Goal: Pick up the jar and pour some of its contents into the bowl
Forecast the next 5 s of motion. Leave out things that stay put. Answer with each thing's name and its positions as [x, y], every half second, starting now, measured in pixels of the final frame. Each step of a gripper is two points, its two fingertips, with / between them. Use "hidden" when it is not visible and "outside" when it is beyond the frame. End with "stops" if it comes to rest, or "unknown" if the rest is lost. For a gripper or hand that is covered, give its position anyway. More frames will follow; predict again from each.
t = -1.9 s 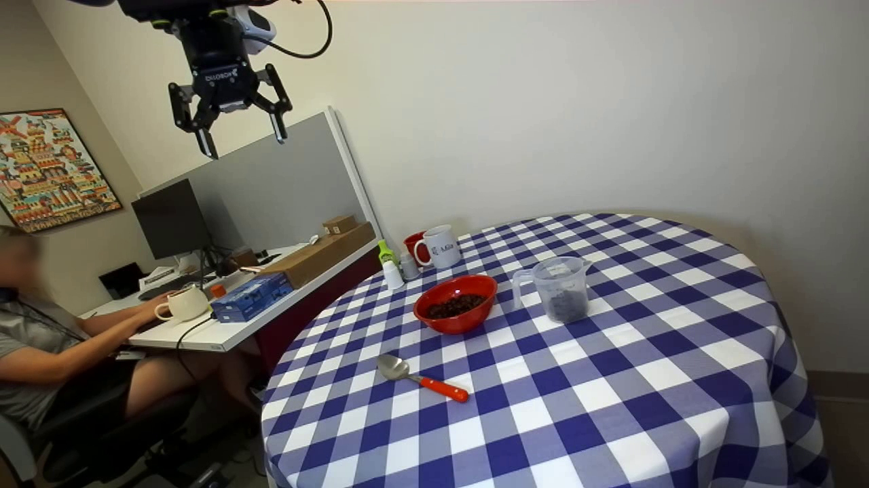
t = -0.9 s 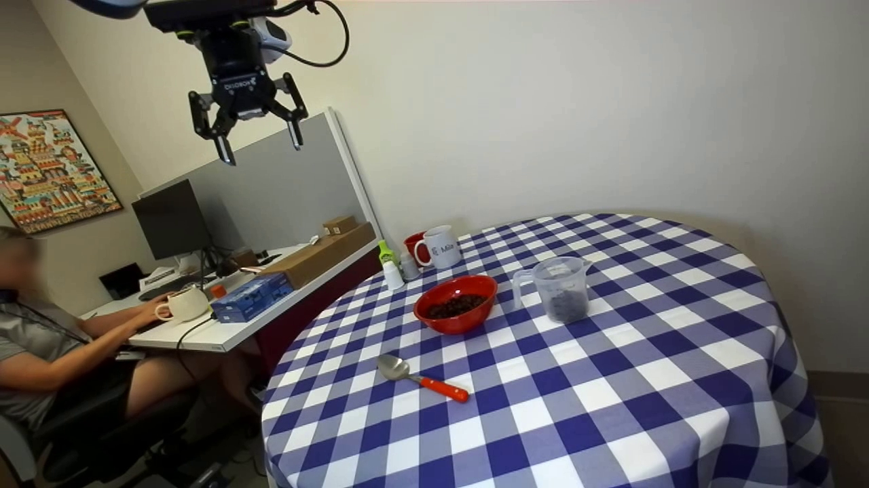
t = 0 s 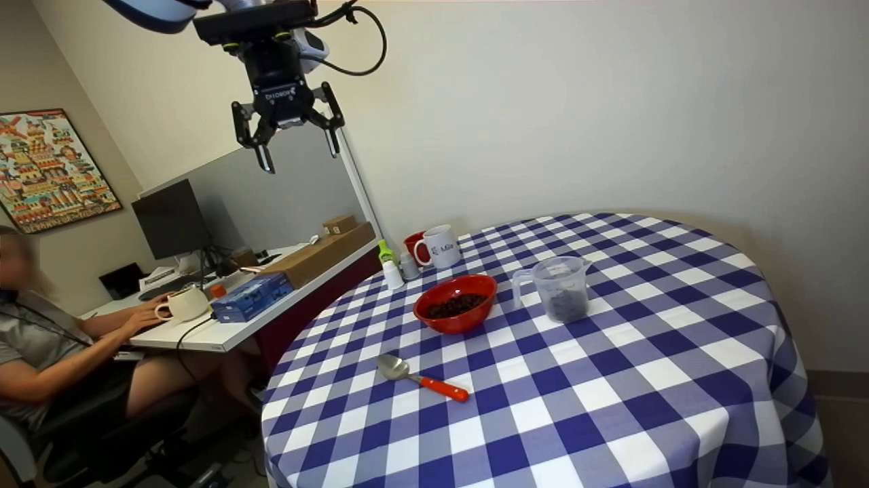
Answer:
gripper: [335, 156]/[276, 172] [334, 154]/[276, 170] [334, 154]/[276, 170] [382, 146]/[328, 167] [421, 162]/[366, 175] [424, 166]/[370, 175] [450, 166]/[408, 185] [490, 172]/[460, 198] [514, 203]/[483, 226] [520, 223]/[497, 243] [521, 227]/[501, 246]

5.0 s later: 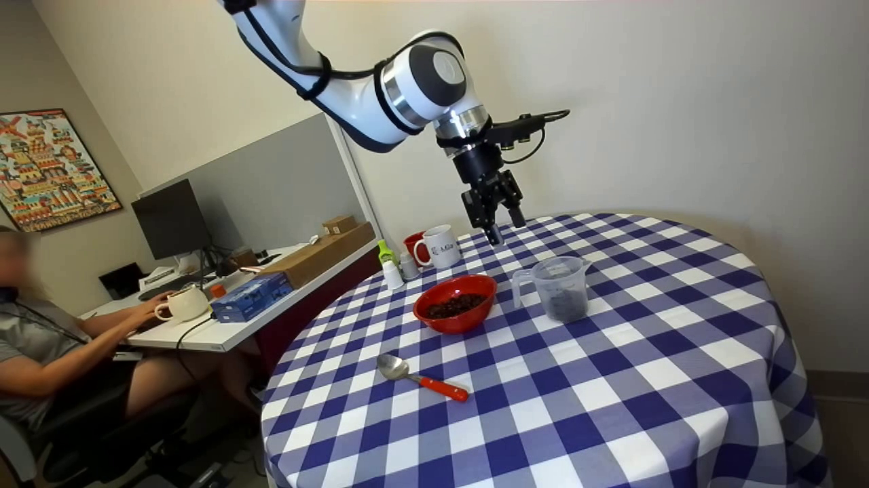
clear plastic measuring jar: [559, 289] [559, 289] [559, 289] [559, 289] [559, 289] [559, 289] [559, 289] [560, 286] [559, 281] [551, 270] [532, 253]
gripper: [521, 227]/[501, 246] [518, 236]/[506, 252] [520, 245]/[515, 257] [534, 261]/[530, 277] [537, 282]/[534, 299] [536, 281]/[533, 298] [527, 282]/[525, 297] [525, 290]/[524, 296] [524, 291]/[524, 295] [520, 276]/[519, 281] [504, 252]/[502, 256]

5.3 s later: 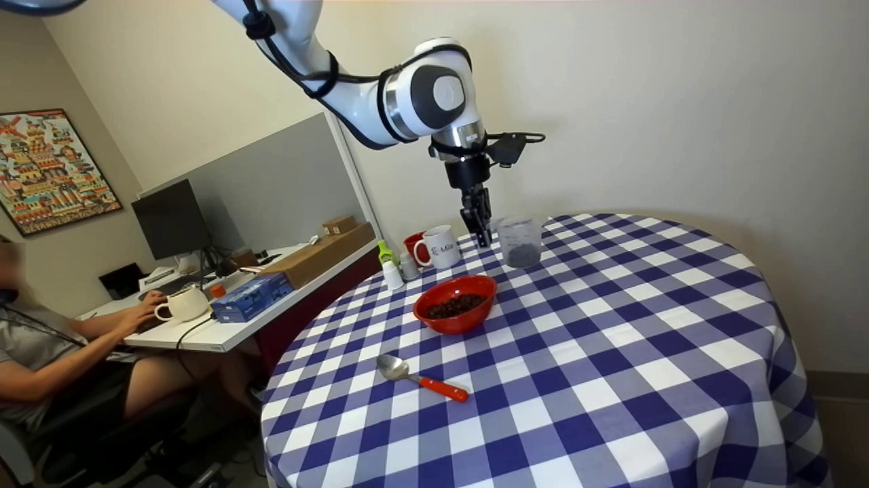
clear plastic measuring jar: [519, 241] [488, 243] [457, 244] [432, 246] [434, 249] [435, 253] [436, 254] [432, 257] [425, 262] [423, 260] [423, 252]
gripper: [488, 244]/[486, 248] [473, 241]/[472, 244] [425, 245]/[425, 247] [401, 242]/[399, 244] [406, 243]/[403, 244] [410, 246]/[406, 247] [414, 238]/[409, 239] [408, 240]/[404, 241] [405, 240]/[400, 241] [406, 239]/[401, 241] [406, 226]/[401, 228]

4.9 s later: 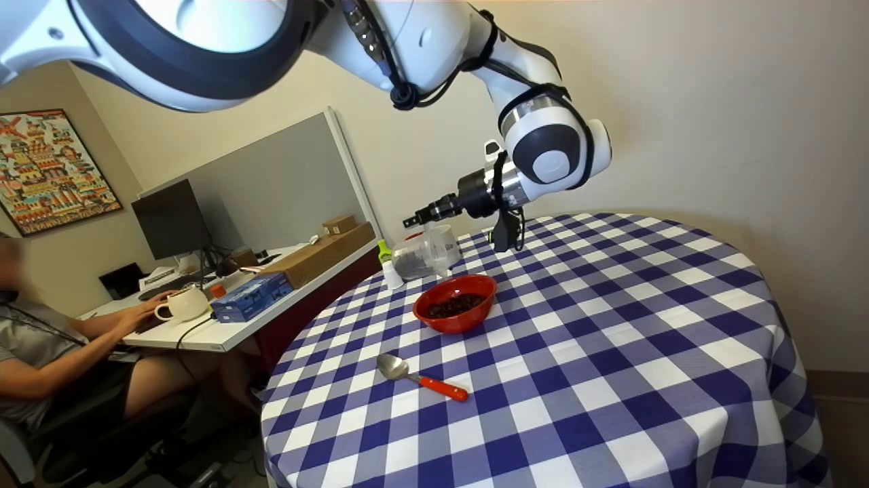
clear plastic measuring jar: [424, 253] [416, 242] [410, 239] [407, 237] [403, 232] [402, 230] [405, 231] [418, 238] [434, 245] [451, 247] [493, 249]
gripper: [407, 229]/[402, 230] [403, 212]/[398, 214] [401, 209]/[396, 210] [399, 206]/[395, 208] [399, 200]/[395, 201] [400, 197]/[395, 197] [401, 198]/[396, 199] [408, 207]/[403, 208] [418, 220]/[413, 221] [430, 230]/[425, 233] [470, 235]/[466, 239]

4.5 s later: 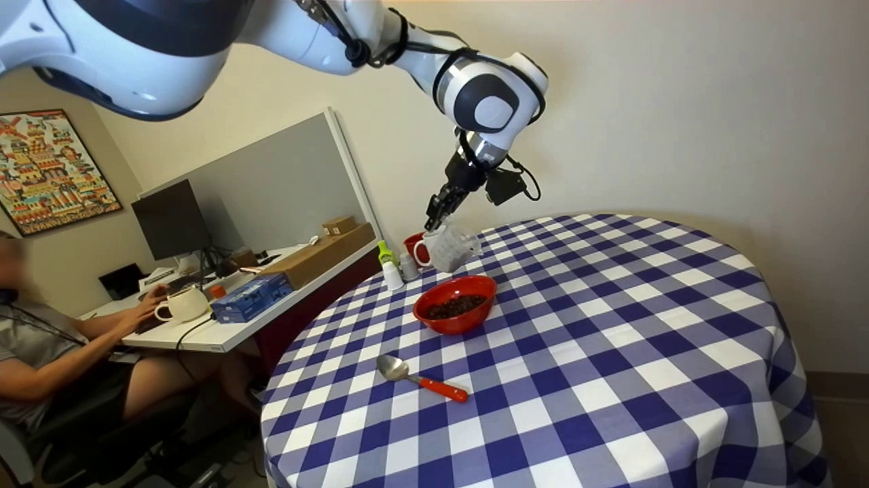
clear plastic measuring jar: [452, 247] [496, 249] [540, 251] [574, 255] [566, 267] [562, 274] stops
gripper: [432, 231]/[427, 233] [474, 235]/[470, 239] [526, 237]/[522, 242] [548, 260]/[544, 265] [538, 269]/[533, 275] [547, 261]/[529, 277] [538, 223]/[514, 245] [519, 192]/[486, 216] [460, 173]/[420, 194] [463, 141]/[420, 161] [464, 135]/[424, 151]

